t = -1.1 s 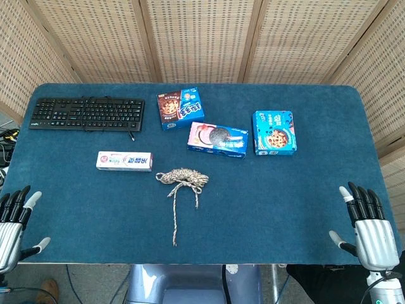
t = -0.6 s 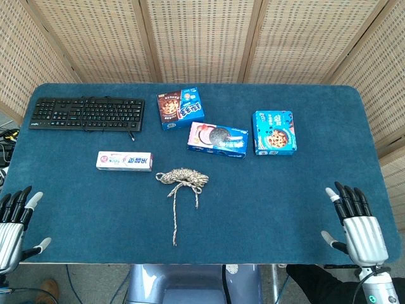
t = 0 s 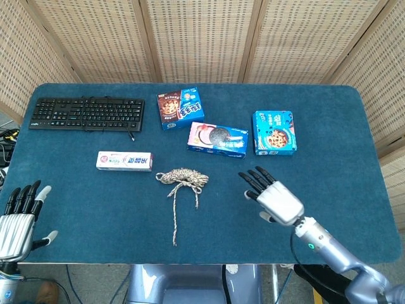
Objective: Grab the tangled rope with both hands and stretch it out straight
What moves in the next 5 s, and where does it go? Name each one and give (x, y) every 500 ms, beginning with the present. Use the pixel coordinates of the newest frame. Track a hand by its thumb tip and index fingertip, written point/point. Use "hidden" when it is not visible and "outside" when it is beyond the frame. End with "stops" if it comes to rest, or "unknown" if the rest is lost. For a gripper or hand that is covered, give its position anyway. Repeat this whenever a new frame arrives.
left robot hand: (56, 232)/(49, 187) (60, 231)/(56, 186) (61, 231)/(58, 187) (62, 231)/(59, 187) (62, 231)/(58, 187) (62, 231)/(58, 186) (62, 231)/(58, 186) (64, 231)/(61, 186) (89, 227)/(97, 187) (128, 223)/(142, 199) (157, 225)/(171, 211)
right robot hand: (261, 214)/(246, 194) (218, 213)/(204, 201) (206, 214)/(193, 203) (199, 213)/(188, 204) (198, 208)/(192, 203) (197, 205)/(193, 202) (196, 204)/(193, 202) (196, 204)/(193, 201) (196, 203)/(192, 200) (197, 201)/(194, 198) (199, 198)/(196, 195)

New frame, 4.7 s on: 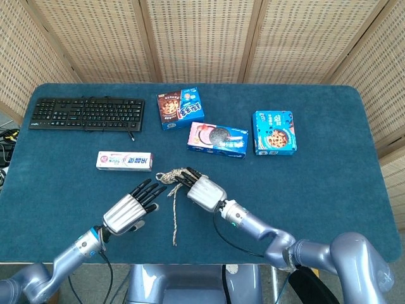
beige coiled rope: (182, 181) (182, 181) (182, 181) (182, 181) (182, 181) (183, 181) (184, 186) (183, 189) (181, 187) (180, 189) (179, 193)
left robot hand: (144, 222)/(157, 206) (166, 227)/(180, 215) (169, 226)/(181, 217) (172, 226)/(181, 219) (174, 225)/(179, 221) (167, 219)/(172, 216) (144, 206)/(149, 202) (112, 196)/(116, 191) (92, 189)/(95, 185) (85, 188)/(89, 184) (81, 193)/(89, 177)
right robot hand: (197, 199)/(194, 197) (201, 198)/(197, 194) (202, 198)/(198, 195) (203, 198)/(199, 196) (203, 199)/(200, 196) (207, 196)/(203, 194) (216, 192)/(213, 188) (237, 189)/(234, 185) (256, 184)/(253, 180) (264, 183)/(260, 179) (270, 186)/(260, 170)

